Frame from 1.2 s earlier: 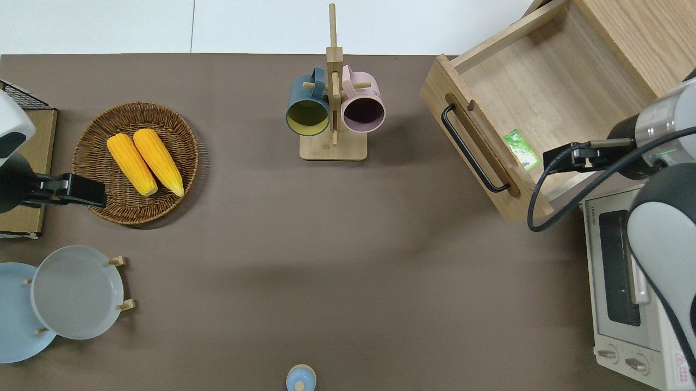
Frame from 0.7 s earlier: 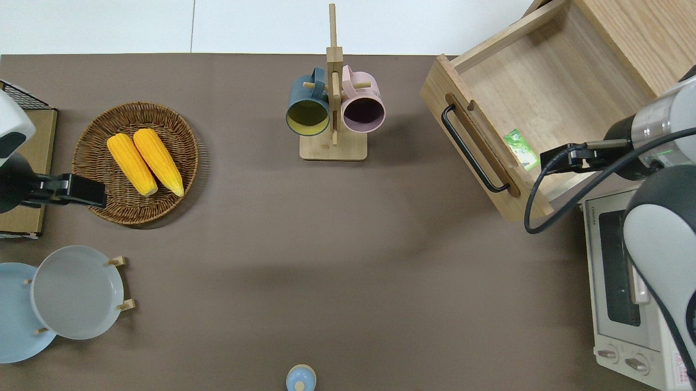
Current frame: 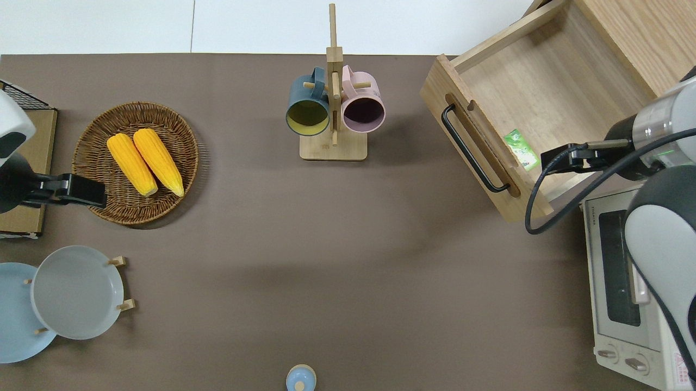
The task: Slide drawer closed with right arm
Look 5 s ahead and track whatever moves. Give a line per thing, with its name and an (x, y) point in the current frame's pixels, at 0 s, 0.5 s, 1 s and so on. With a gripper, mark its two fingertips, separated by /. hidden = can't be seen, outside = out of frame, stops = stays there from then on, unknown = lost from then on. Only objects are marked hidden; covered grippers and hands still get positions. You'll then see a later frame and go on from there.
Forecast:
wooden drawer with black handle: (537, 109) (537, 109) (537, 109) (537, 109) (537, 109) (537, 109) (537, 109) (537, 109) (537, 109) (539, 108) (550, 101)
right gripper: (543, 155)/(543, 167) (562, 161)/(562, 173) (572, 162)/(572, 175) (554, 168)/(554, 181) (522, 177)/(522, 191) (485, 181)/(487, 194) (455, 175)/(461, 187) (461, 160)/(467, 172) (470, 146)/(476, 158) (478, 137)/(485, 149) (490, 129)/(496, 141)

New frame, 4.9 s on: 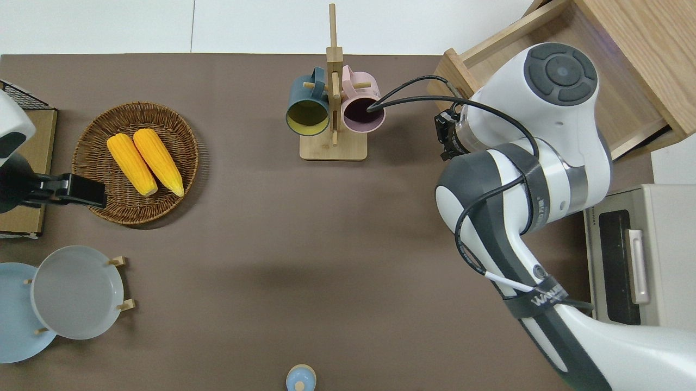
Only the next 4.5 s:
wooden drawer with black handle: (546, 103) (574, 87) (603, 70) (617, 61) (634, 51) (650, 41) stops
right gripper: (486, 131)/(493, 143) (513, 115)/(520, 127) (541, 100)/(548, 112) (556, 94)/(562, 106) (575, 85)/(581, 97) (593, 77)/(599, 89) (593, 78)/(600, 89) (587, 83)/(594, 95) (571, 118)/(575, 130) (555, 152)/(556, 166)

